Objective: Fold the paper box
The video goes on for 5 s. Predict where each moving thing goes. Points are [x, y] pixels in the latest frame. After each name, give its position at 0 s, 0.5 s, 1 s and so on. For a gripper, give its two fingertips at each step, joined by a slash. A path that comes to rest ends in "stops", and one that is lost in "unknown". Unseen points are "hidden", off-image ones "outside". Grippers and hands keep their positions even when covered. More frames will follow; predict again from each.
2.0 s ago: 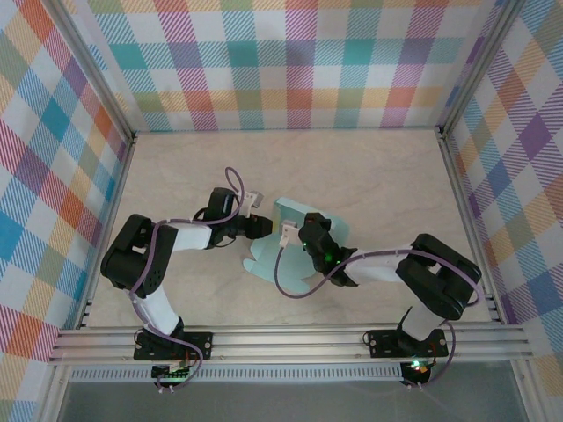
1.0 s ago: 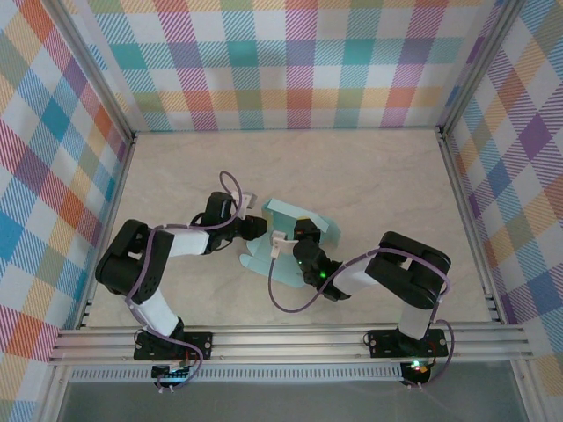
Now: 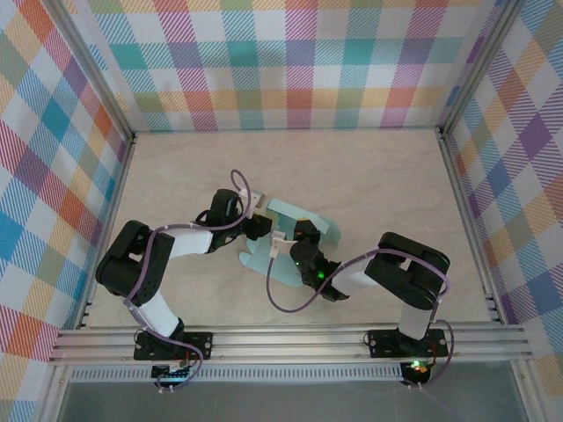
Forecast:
light teal paper box: [287, 241] [287, 240] [288, 239] [288, 239] [289, 238] [292, 237] [295, 234] [298, 224] [298, 214] [276, 219] [256, 236]
robot's left gripper: [266, 219]/[273, 222] [268, 216]/[275, 219] [270, 215]/[273, 216] [270, 215]/[275, 216] [273, 213]/[278, 215] [277, 212]/[278, 212] [280, 214]/[280, 214] [279, 209]/[279, 209] [282, 196]/[282, 196] [257, 195]/[257, 195] [224, 222]/[224, 222]
robot's right gripper: [302, 220]/[302, 220] [303, 220]/[303, 220] [302, 221]/[302, 221] [302, 222]/[302, 222] [303, 222]/[303, 222] [303, 221]/[303, 221] [302, 228]/[307, 213] [291, 210]/[311, 188] [322, 176]/[352, 169] [340, 171]/[370, 169] [332, 183]/[359, 183]

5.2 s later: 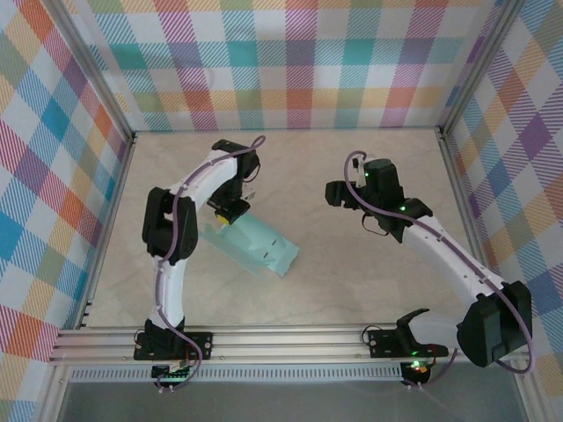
light teal paper box: [252, 243] [255, 242] [256, 240] [257, 238] [257, 238] [257, 238] [260, 236] [272, 229] [286, 224] stops
robot's left gripper: [226, 224]/[226, 224] [229, 221]/[229, 221] [233, 216]/[238, 221] [228, 193]/[245, 204] [176, 178]/[213, 181] [162, 261]/[186, 241] [212, 250]/[219, 240] [238, 219]/[245, 211] [278, 213]/[287, 206] [229, 200]/[250, 186] [248, 194]/[268, 197]
robot's right gripper: [331, 188]/[357, 188] [328, 194]/[354, 195] [328, 194]/[354, 195] [328, 194]/[353, 195] [317, 199]/[344, 198] [306, 192]/[332, 192] [310, 200]/[336, 198] [318, 204]/[345, 202] [323, 213]/[349, 204] [317, 220]/[333, 204] [314, 214]/[322, 204]

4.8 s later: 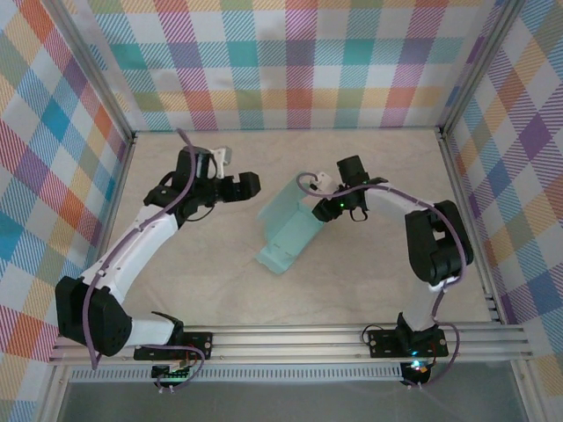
light teal paper box: [289, 225] [289, 223] [289, 222] [288, 221] [288, 220] [289, 220] [290, 209] stops
robot's left gripper: [232, 187]/[258, 183] [256, 201]/[268, 203] [257, 202]/[263, 203] [258, 202]/[263, 203] [259, 203]/[264, 204] [258, 203]/[266, 204] [239, 191]/[268, 193] [248, 220]/[273, 234] [274, 227]/[288, 240] [249, 219]/[262, 220] [257, 217]/[258, 217]
robot's right gripper: [315, 212]/[323, 202] [315, 214]/[322, 205] [314, 213]/[318, 208] [311, 214]/[314, 210] [310, 214]/[313, 210] [310, 210]/[311, 210] [319, 205]/[320, 204] [324, 210]/[325, 210] [317, 219]/[318, 218] stops

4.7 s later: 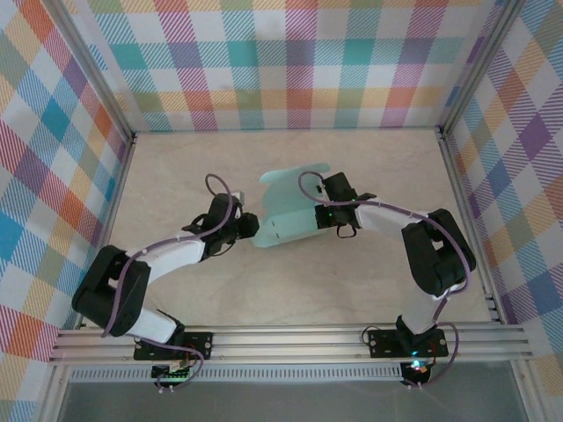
light teal paper box: [291, 206] [291, 206] [290, 206] [289, 206] [289, 206] [289, 206] [290, 207] [291, 205] [296, 189] [299, 178] [299, 177]
robot's left gripper: [250, 222]/[255, 221] [261, 219]/[262, 218] [268, 217]/[269, 216] [252, 207]/[256, 205] [258, 229]/[262, 226] [265, 233]/[269, 229] [280, 235]/[282, 233] [287, 233]/[292, 229] [231, 207]/[247, 194] [232, 216]/[241, 198] [252, 205]/[257, 195]
robot's right gripper: [321, 217]/[322, 217] [319, 217]/[319, 217] [317, 219]/[318, 219] [318, 221]/[319, 221] [318, 219]/[318, 219] [317, 219]/[317, 219] [317, 220]/[318, 220] [319, 221]/[319, 221] [322, 210]/[322, 210] [317, 198]/[318, 198] [316, 200]/[317, 201]

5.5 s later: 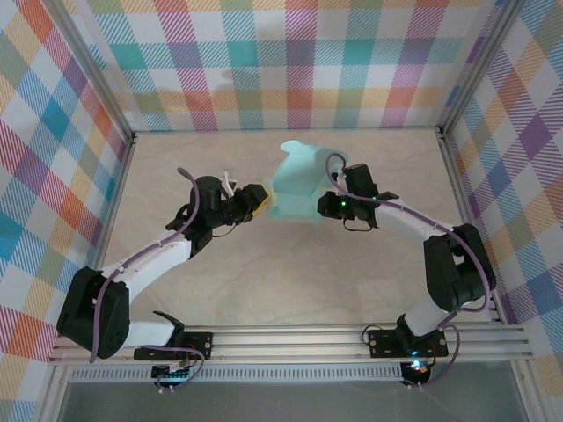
light teal paper box: [304, 182] [306, 182] [305, 186] [300, 195] [289, 196] [289, 207] [287, 189] [292, 180] [296, 172] [298, 173] [299, 178]
robot's left gripper: [265, 201]/[270, 193] [276, 202]/[280, 196] [267, 204]/[277, 197] [264, 167]/[284, 165] [247, 176]/[263, 169] [252, 198]/[265, 187] [239, 161]/[259, 145] [218, 193]/[238, 181] [246, 209]/[254, 202] [271, 201]/[277, 195] [280, 199]/[283, 196]
robot's right gripper: [318, 207]/[319, 208] [320, 209]/[321, 209] [323, 210]/[323, 210] [321, 209]/[321, 209] [320, 211]/[321, 210] [322, 204]/[322, 204] [324, 203]/[325, 203] [328, 195]/[329, 195] stops

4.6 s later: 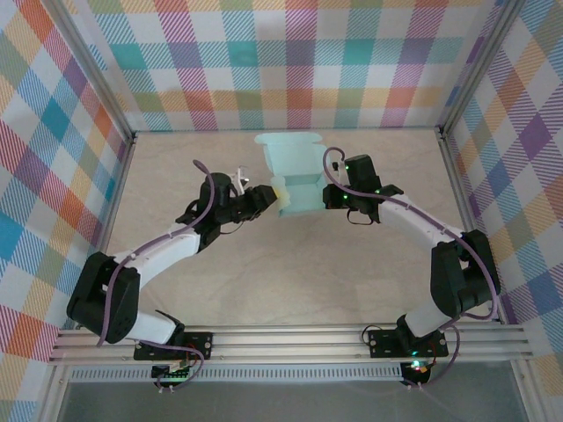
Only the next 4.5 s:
light teal paper box: [298, 173] [299, 179] [300, 186] [304, 195] [305, 201] [304, 204] stops
robot's left gripper: [274, 200]/[279, 195] [281, 199]/[284, 196] [281, 210]/[285, 207] [284, 222]/[288, 219] [284, 225]/[288, 222] [284, 229]/[288, 228] [283, 232]/[286, 231] [283, 235]/[287, 234] [284, 236]/[286, 235] [278, 238]/[282, 237]
robot's right gripper: [326, 195]/[326, 195] [329, 197]/[330, 197] [331, 201]/[332, 201] [333, 215]/[334, 215] [333, 219]/[333, 219] [332, 221]/[333, 221] [331, 223]/[331, 223] stops

